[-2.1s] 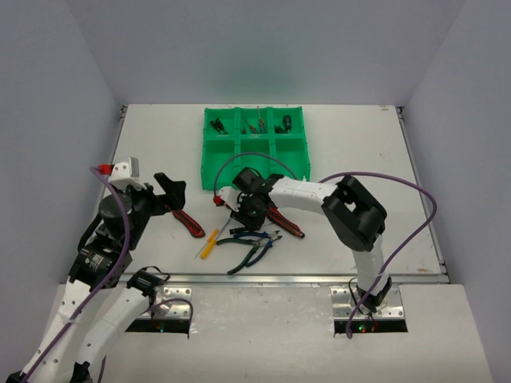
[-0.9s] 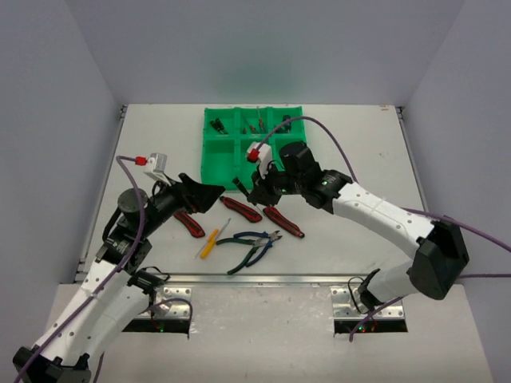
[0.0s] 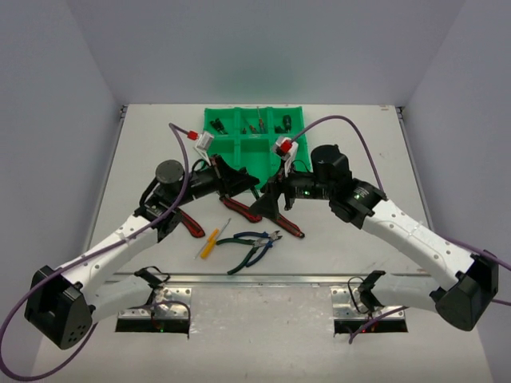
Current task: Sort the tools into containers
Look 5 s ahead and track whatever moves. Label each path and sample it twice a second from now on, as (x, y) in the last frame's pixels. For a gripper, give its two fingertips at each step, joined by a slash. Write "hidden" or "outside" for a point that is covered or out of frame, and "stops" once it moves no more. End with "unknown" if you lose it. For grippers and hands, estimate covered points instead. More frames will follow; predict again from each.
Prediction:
black precision screwdriver: (252, 187) (219, 113) (223, 114) (226, 121) (225, 124) (225, 124) (225, 124) (225, 124) (225, 124) hidden (225, 124)
red and black utility knife: (283, 222) (283, 222) (283, 222) (283, 222) (283, 222) (283, 222) (281, 220) (272, 205) (261, 208) (251, 173) (210, 141)
robot's left gripper: (256, 177)/(257, 178) (214, 102)/(216, 101) (219, 103)/(222, 102) (218, 109)/(233, 104) (178, 84)/(206, 77) (170, 167)/(197, 164) (179, 185)/(205, 186) (231, 202)/(244, 203) (270, 191)/(273, 191) (252, 153)/(255, 153) (208, 129)/(211, 128)
robot's right gripper: (249, 209)/(261, 191) (287, 205)/(310, 191) (300, 220)/(323, 208) (298, 221)/(322, 209) (296, 219)/(322, 210) (285, 230)/(299, 220) (286, 231)/(292, 227) (276, 218)/(281, 213) (265, 221)/(269, 216) (270, 215)/(292, 202) (287, 212)/(312, 200)

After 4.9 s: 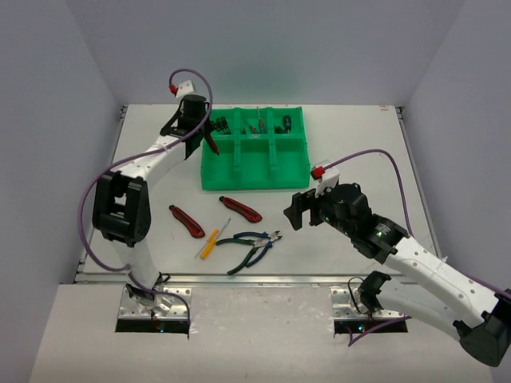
red and black utility knife: (208, 138) (217, 154) (219, 162) stops
red and black utility knife: (241, 209) (241, 209) (241, 209) (241, 209) (241, 209) (240, 207) (233, 199) (228, 194) (219, 164) (220, 153) (221, 161)
robot's left gripper: (204, 123)/(207, 122) (214, 141)/(217, 141) (212, 146)/(230, 141) (166, 126)/(196, 114) (162, 172)/(191, 168) (169, 182)/(197, 179) (195, 191)/(216, 186) (233, 188)/(235, 187) (219, 157)/(222, 156) (215, 141)/(218, 140) (214, 157)/(228, 152)
robot's right gripper: (285, 210)/(310, 199) (286, 217)/(310, 205) (278, 223)/(301, 210) (253, 218)/(270, 205) (243, 220)/(254, 209) (245, 217)/(250, 211) (239, 207)/(245, 201) (237, 206)/(242, 200) (248, 202)/(271, 187) (273, 206)/(298, 191) (274, 208)/(298, 194)

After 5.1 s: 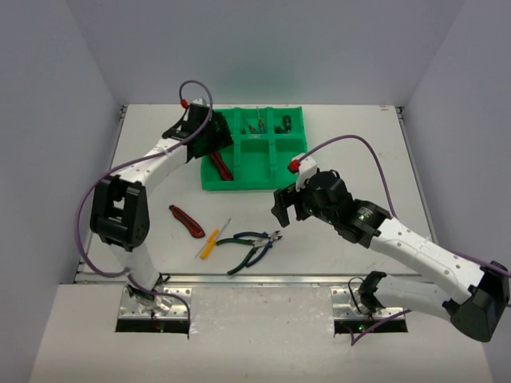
red and black utility knife: (188, 222) (188, 222) (187, 222) (190, 222) (205, 216) (225, 197) (231, 185) (216, 169) (217, 160) (220, 161) (220, 163)
robot's left gripper: (211, 149)/(231, 143) (143, 146)/(174, 135) (124, 189)/(154, 178) (126, 190)/(157, 180) (173, 190)/(193, 185) (218, 191)/(228, 188) (240, 191)/(241, 190) (211, 163)/(214, 162) (213, 152)/(215, 152) (220, 155)/(223, 154) (218, 159)/(231, 155)
robot's right gripper: (273, 210)/(297, 195) (233, 220)/(254, 204) (184, 240)/(199, 221) (188, 233)/(194, 225) (210, 212)/(217, 204) (239, 211)/(247, 203) (236, 211)/(248, 199) (273, 205)/(300, 192) (288, 210)/(314, 198) (289, 214)/(316, 201) (289, 215)/(315, 203)

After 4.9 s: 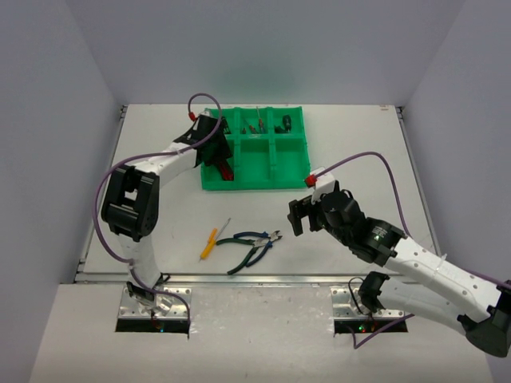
small yellow screwdriver: (208, 243) (208, 243) (208, 243) (208, 243) (208, 243) (208, 243) (207, 243) (206, 224) (235, 166) (252, 156) (255, 160)
robot's left gripper: (219, 159)/(229, 156) (203, 148)/(228, 139) (164, 170)/(193, 163) (191, 201)/(218, 203) (206, 227)/(215, 228) (209, 229)/(217, 231) (209, 229)/(211, 229) (204, 221)/(205, 221) (230, 149)/(230, 149) (252, 134)/(253, 134) (239, 134)/(267, 129)
robot's right gripper: (289, 215)/(315, 202) (285, 219)/(311, 207) (258, 225)/(283, 214) (258, 220)/(283, 209) (284, 227)/(307, 217) (285, 233)/(308, 221) (284, 235)/(306, 223) (283, 237)/(305, 225) (293, 219)/(319, 210) (306, 221)/(334, 214) (303, 223)/(331, 215)

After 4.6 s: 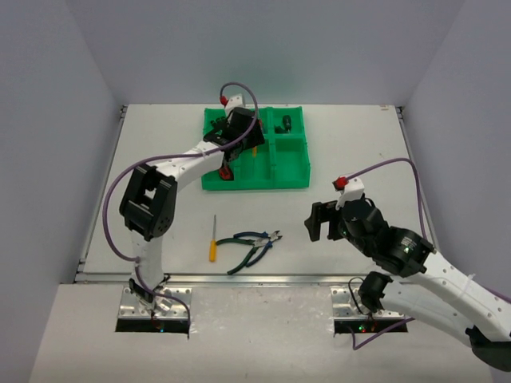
large yellow screwdriver: (213, 241) (213, 241) (213, 241) (213, 241) (219, 227) (242, 175) (260, 152) (255, 163) (254, 168) stops
robot's left gripper: (246, 137)/(260, 135) (225, 143)/(254, 137) (199, 223)/(221, 223) (215, 229)/(218, 229) (211, 225)/(211, 225) (234, 167)/(234, 167) (267, 137)/(267, 137) (264, 148)/(264, 148) (248, 132)/(270, 146) (202, 155)/(232, 155) (183, 193)/(212, 193)
robot's right gripper: (306, 221)/(334, 215) (302, 222)/(330, 215) (293, 224)/(320, 214) (293, 225)/(319, 215) (291, 226)/(317, 215) (294, 221)/(321, 211) (304, 221)/(332, 212) (306, 222)/(334, 212) (301, 223)/(328, 213) (288, 226)/(315, 231) (267, 240)/(291, 250)

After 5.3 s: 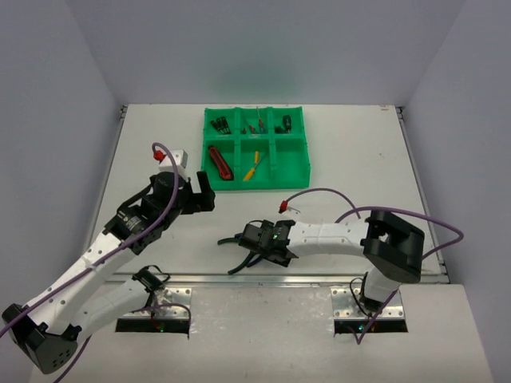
blue-handled cutting pliers: (260, 243) (261, 244) (264, 242) (277, 234) (288, 212) (291, 164) (297, 148) (303, 149) (293, 151) (292, 154) (291, 158)
robot's right gripper: (260, 249)/(278, 257) (263, 253)/(273, 258) (270, 250)/(271, 251) (289, 243)/(289, 243) (299, 215)/(299, 215) (305, 167)/(305, 167) (307, 148)/(308, 148) (315, 145)/(315, 145) (305, 147)/(305, 147) (305, 151)/(305, 151) (299, 154)/(305, 152)

